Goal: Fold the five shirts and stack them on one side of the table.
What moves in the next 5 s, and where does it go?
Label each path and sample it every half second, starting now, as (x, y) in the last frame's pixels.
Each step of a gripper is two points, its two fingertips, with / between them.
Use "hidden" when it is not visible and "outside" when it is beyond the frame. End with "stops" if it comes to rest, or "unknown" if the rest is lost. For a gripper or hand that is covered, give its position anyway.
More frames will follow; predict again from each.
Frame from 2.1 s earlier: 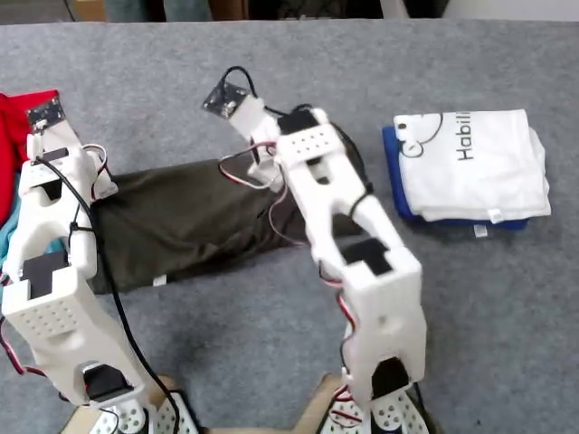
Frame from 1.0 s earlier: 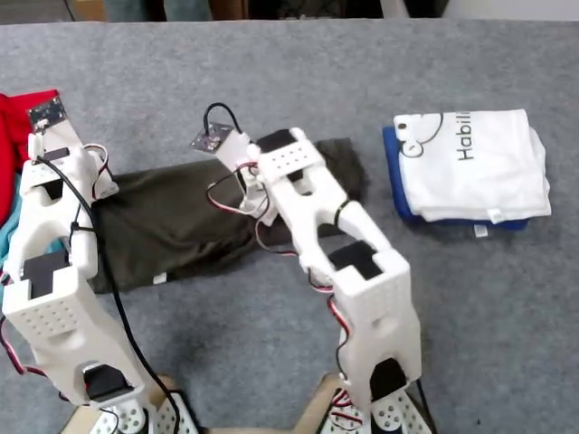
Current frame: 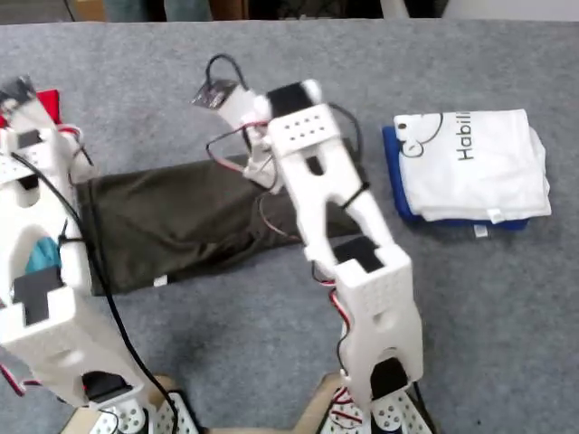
dark olive shirt: (215, 214) (215, 214) (207, 211) (206, 207) (237, 202) (272, 198) (277, 199) stops
left gripper: (80, 187)/(87, 184) (73, 217)/(89, 214) (71, 227)/(84, 225) (84, 205)/(91, 204) (169, 197)/(176, 197) (268, 196)/(275, 198) (304, 195)/(311, 197) (313, 199)/(327, 200) (232, 147)/(249, 144) (149, 152)/(160, 147) (129, 177)/(137, 175)
right gripper: (261, 188)/(267, 184) (284, 184)/(289, 180) (301, 171)/(307, 166) (364, 142)/(370, 138) (466, 134)/(473, 133) (513, 145)/(520, 146) (513, 145)/(520, 146) (515, 143)/(522, 145) (442, 125)/(450, 123) (313, 166)/(326, 155) (291, 178)/(301, 170)

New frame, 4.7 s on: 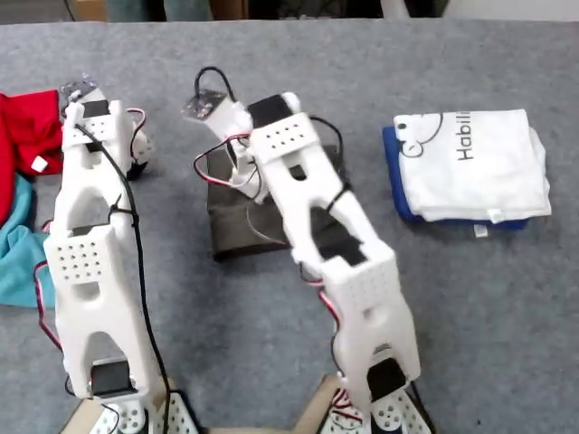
dark olive shirt: (278, 199) (280, 198) (282, 196) (284, 195) (287, 195) stops
left gripper: (129, 177)/(137, 175) (129, 177)/(137, 175) (131, 178)/(138, 175) (137, 171)/(144, 169) (146, 159)/(154, 157) (209, 159)/(216, 160) (219, 178)/(226, 179) (215, 182)/(222, 183) (198, 166)/(206, 166) (175, 147)/(183, 147) (162, 138)/(176, 137)
right gripper: (260, 201)/(276, 185) (312, 164)/(318, 160) (346, 133)/(352, 130) (350, 124)/(356, 120) (334, 128)/(341, 124) (365, 106)/(373, 104) (351, 205)/(360, 205) (349, 224)/(357, 224) (343, 222)/(348, 211) (328, 223)/(329, 203) (315, 225)/(315, 205)

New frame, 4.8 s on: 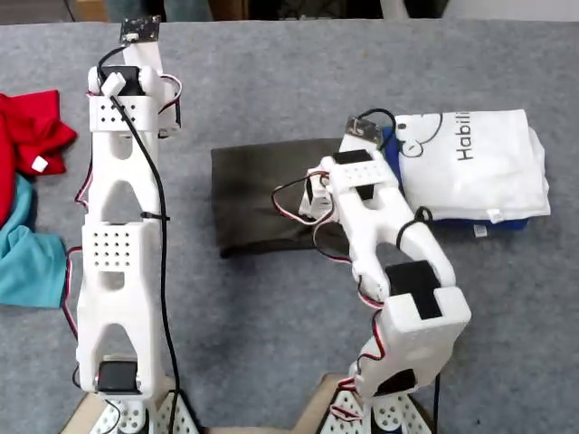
dark olive shirt: (289, 196) (289, 196) (290, 195) (290, 195) (290, 195) (291, 193) (291, 183) (349, 155) (430, 128) (438, 141) (446, 155)
left gripper: (158, 137)/(167, 137) (167, 139)/(189, 138) (176, 140)/(211, 139) (188, 156)/(226, 151) (202, 184)/(237, 170) (229, 174)/(236, 173) (234, 161)/(241, 160) (288, 129)/(295, 130) (355, 94)/(363, 96) (348, 92)/(365, 89) (342, 89)/(367, 82)
right gripper: (313, 226)/(313, 203) (318, 223)/(318, 206) (322, 219)/(324, 209) (324, 218)/(326, 211) (324, 218)/(326, 211) (323, 217)/(325, 210) (319, 203)/(322, 196) (376, 184)/(379, 177) (456, 167)/(459, 160) (468, 170)/(472, 160) (480, 172)/(485, 159)

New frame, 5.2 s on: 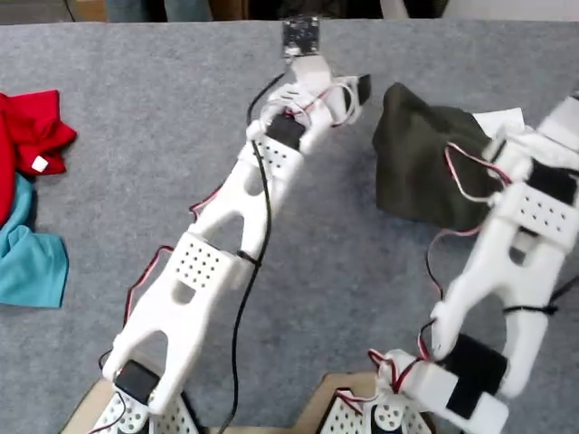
red shirt: (27, 140) (27, 140) (27, 140) (27, 140) (39, 142) (97, 153) (155, 164) (209, 190) (228, 222) (231, 226) (223, 219)
left gripper: (339, 89)/(368, 80) (181, 98)/(209, 86) outside outside outside outside outside (204, 167)/(213, 174) (206, 182)/(236, 185) (161, 220)/(184, 219) (125, 205)/(135, 203)
right gripper: (485, 174)/(490, 159) (429, 139)/(434, 129) (383, 116)/(388, 109) (344, 102)/(348, 96) (317, 91)/(321, 85) (341, 90)/(346, 84) (365, 89)/(370, 82) (385, 88)/(389, 81) (374, 104)/(378, 96) (336, 204)/(339, 183) (301, 284)/(295, 249)

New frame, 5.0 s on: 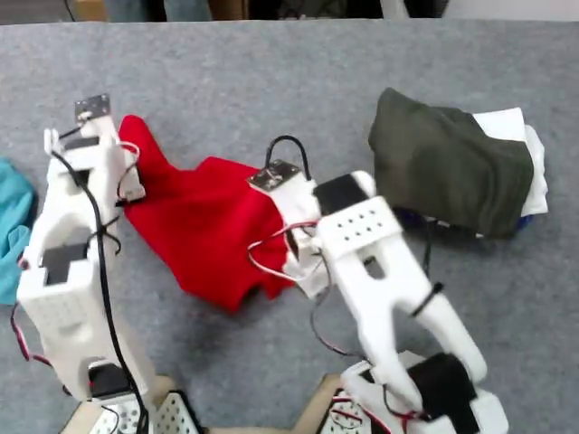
red shirt: (223, 219) (223, 219) (226, 219) (227, 219) (228, 219) (229, 219) (228, 219) (227, 206) (246, 159) (272, 124) (290, 127)
left gripper: (125, 205)/(135, 203) (121, 200)/(130, 197) (121, 200)/(130, 197) (121, 200)/(130, 197) (121, 200)/(130, 197) (121, 200)/(130, 197) (121, 200)/(130, 197) (124, 197)/(135, 196) (140, 180)/(165, 188) (173, 184)/(204, 199) (239, 208)/(271, 216)
right gripper: (301, 284)/(295, 249) (294, 267)/(279, 228) (308, 274)/(291, 233) (311, 271)/(296, 233) (313, 268)/(302, 238) (314, 266)/(309, 252) (314, 265)/(311, 254) (304, 206)/(304, 198) (297, 109)/(301, 103) (313, 25)/(319, 21) (366, 13)/(372, 9)

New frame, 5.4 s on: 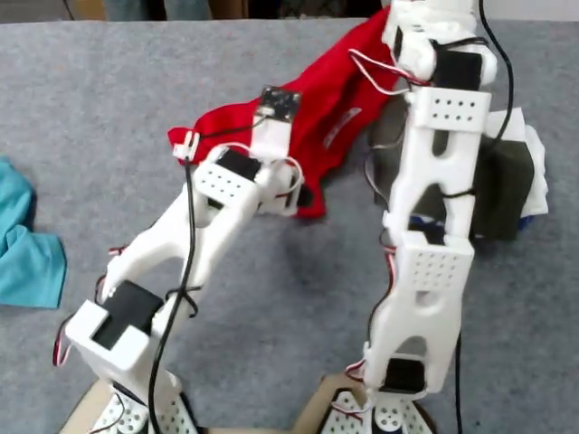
red shirt: (294, 128) (294, 128) (294, 128) (294, 128) (293, 129) (292, 129) (291, 119) (253, 77) (280, 208) (261, 185) (242, 163)
left gripper: (271, 201)/(308, 203) (273, 202)/(310, 201) (280, 203)/(308, 202) (289, 208)/(310, 208) (295, 210)/(309, 211) (299, 212)/(307, 212) (268, 177)/(275, 178) (83, 77)/(89, 85) (5, 226)/(13, 228) (38, 193)/(46, 193) (71, 160)/(79, 159)
right gripper: (394, 17)/(401, 14) (396, 17)/(402, 13) (396, 16)/(403, 13) (396, 16)/(403, 13) (395, 17)/(401, 13) (394, 18)/(400, 14) (395, 18)/(402, 14) (433, 23)/(441, 18) (538, 23)/(552, 20) (449, 40)/(459, 36) (359, 58)/(366, 53)

